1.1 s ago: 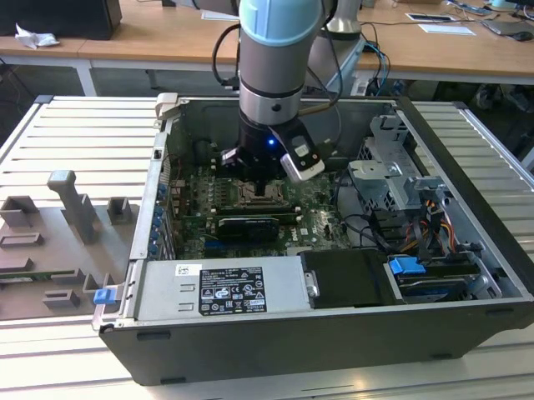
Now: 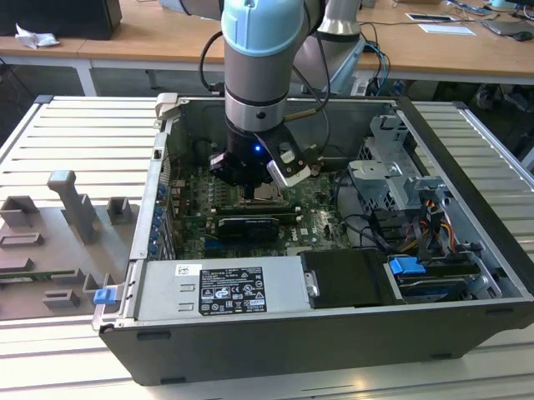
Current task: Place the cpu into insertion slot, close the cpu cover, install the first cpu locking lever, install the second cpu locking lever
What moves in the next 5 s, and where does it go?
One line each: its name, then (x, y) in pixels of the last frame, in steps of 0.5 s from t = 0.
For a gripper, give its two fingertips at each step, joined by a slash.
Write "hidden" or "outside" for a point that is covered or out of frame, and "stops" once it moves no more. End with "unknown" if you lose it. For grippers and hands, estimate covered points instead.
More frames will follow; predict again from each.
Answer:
gripper: (250, 199)/(250, 199) (250, 199)/(250, 199) (250, 199)/(250, 199) (250, 199)/(250, 199) (250, 201)/(250, 201) (250, 201)/(249, 201) (248, 201)/(248, 201) (248, 205)/(248, 205) (246, 207)/(246, 207) (244, 208)/(244, 208) (241, 206)/(241, 206)

